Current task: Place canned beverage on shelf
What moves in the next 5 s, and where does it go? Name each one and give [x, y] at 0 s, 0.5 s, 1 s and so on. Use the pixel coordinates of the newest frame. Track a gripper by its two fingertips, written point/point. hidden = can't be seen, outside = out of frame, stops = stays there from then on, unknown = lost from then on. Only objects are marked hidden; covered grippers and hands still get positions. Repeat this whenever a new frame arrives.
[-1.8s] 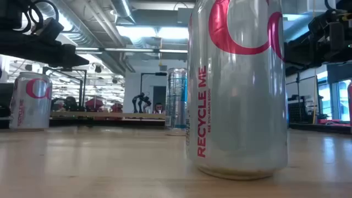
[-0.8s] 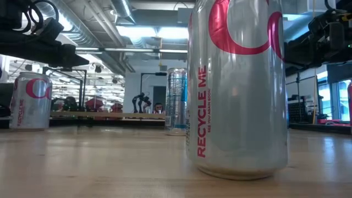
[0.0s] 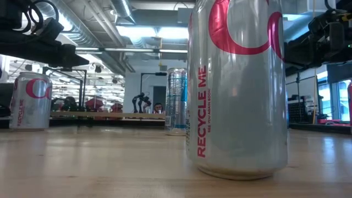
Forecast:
robot's left gripper: [88, 62]/[88, 62] [93, 56]/[93, 56] [96, 36]/[96, 36] [103, 15]/[102, 15] [126, 9]/[126, 6] [147, 22]/[147, 10] [167, 37]/[170, 27] [176, 48]/[181, 41] [177, 47]/[183, 37] [179, 71]/[189, 65] [183, 72]/[193, 65]
robot's right gripper: [274, 55]/[273, 56] [273, 51]/[273, 52] [273, 38]/[273, 40] [269, 36]/[269, 37] [257, 34]/[257, 35] [242, 29]/[242, 30] [241, 34]/[241, 35] [242, 45]/[242, 46] stops

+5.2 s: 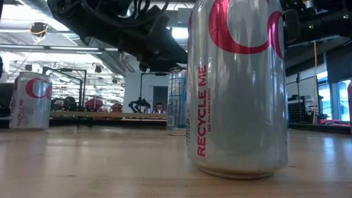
blue and silver Red Bull can: [179, 101] [179, 101] [178, 101] [173, 98] [169, 96] [171, 96] [171, 96] [171, 96] [171, 96] [171, 96] [164, 90]
robot's left gripper: [184, 71]/[194, 63] [179, 78]/[189, 74] [181, 83]/[189, 78] [193, 66]/[190, 57] [180, 73]/[167, 64] [180, 60]/[173, 44] [169, 52]/[176, 40] [172, 61]/[181, 50] [171, 63]/[180, 51] [175, 73]/[184, 64] [180, 67]/[178, 60]
robot's right gripper: [242, 44]/[242, 44] [242, 44]/[242, 44] [242, 44]/[242, 44] [240, 42]/[240, 43] [231, 48]/[231, 49] stops

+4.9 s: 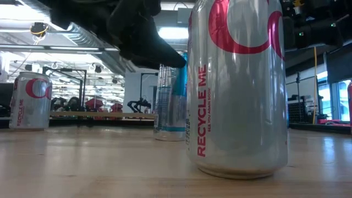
blue and silver Red Bull can: [173, 96] [126, 64] [129, 78] [126, 87] [125, 87] [125, 87] [127, 87] [135, 83] [143, 80] [148, 81] [147, 90]
robot's left gripper: [181, 72]/[183, 67] [153, 41]/[135, 28] [153, 53]/[131, 39] [155, 41]/[131, 17] [138, 20]/outside [137, 29]/[135, 8] [140, 46]/[140, 24] [141, 65]/[139, 53] [161, 59]/[152, 53] [167, 66]/[156, 60] [168, 73]/[151, 66]

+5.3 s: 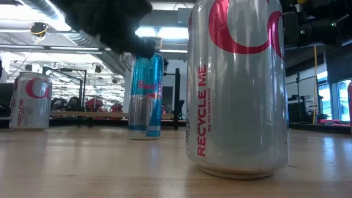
blue and silver Red Bull can: [146, 96] [146, 96] [146, 96] [146, 96] [148, 85] [149, 63] [150, 57] [156, 68] [159, 81] [162, 90] [163, 91]
robot's left gripper: [168, 63]/[155, 52] [148, 42]/[148, 23] [149, 51]/[154, 39] [152, 68]/[158, 60] [159, 77]/[161, 74] [153, 37]/[153, 32] [150, 47]/[152, 43] [159, 57]/[160, 54] [163, 77]/[163, 74] [166, 80]/[166, 77] [169, 82]/[169, 79]
robot's right gripper: [231, 42]/[231, 43] [231, 43]/[231, 43] [231, 42]/[231, 43] [231, 42]/[231, 43] [231, 42]/[231, 43] [231, 45]/[230, 46] [230, 45]/[230, 45] [229, 53]/[228, 54] [227, 51]/[227, 51] stops

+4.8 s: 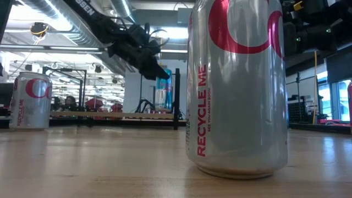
robot's left gripper: [169, 81]/[169, 78] [168, 84]/[169, 81] [167, 84]/[169, 81] [170, 84]/[172, 82] [169, 85]/[172, 84] [165, 66]/[170, 63] [165, 32]/[166, 20] [166, 21]/[164, 11] stops
robot's right gripper: [227, 50]/[226, 51] [227, 50]/[226, 51] [227, 50]/[226, 51] [227, 50]/[226, 50] [227, 50]/[226, 50] [227, 50]/[226, 50] [231, 61]/[232, 60] [265, 56]/[268, 55] [275, 76]/[284, 72] [271, 86]/[283, 84] [274, 98]/[284, 96]

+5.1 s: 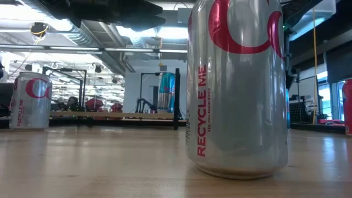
robot's left gripper: [166, 21]/[163, 11] [166, 21]/[163, 11] [166, 20]/[162, 9] [166, 20]/[163, 7] [166, 24]/[163, 13] [166, 25]/[163, 14] [169, 31]/[171, 20] [184, 60]/[195, 50] [191, 62]/[206, 51] [194, 74]/[211, 66] [199, 84]/[213, 78]
robot's right gripper: [274, 99]/[284, 96] [275, 96]/[281, 95] [254, 73]/[258, 74] [215, 56]/[216, 61] [199, 80]/[201, 83] [198, 74]/[200, 79] [229, 48]/[226, 56] [225, 26]/[227, 30] [228, 33]/[228, 39] [230, 31]/[228, 41] [230, 31]/[228, 41]

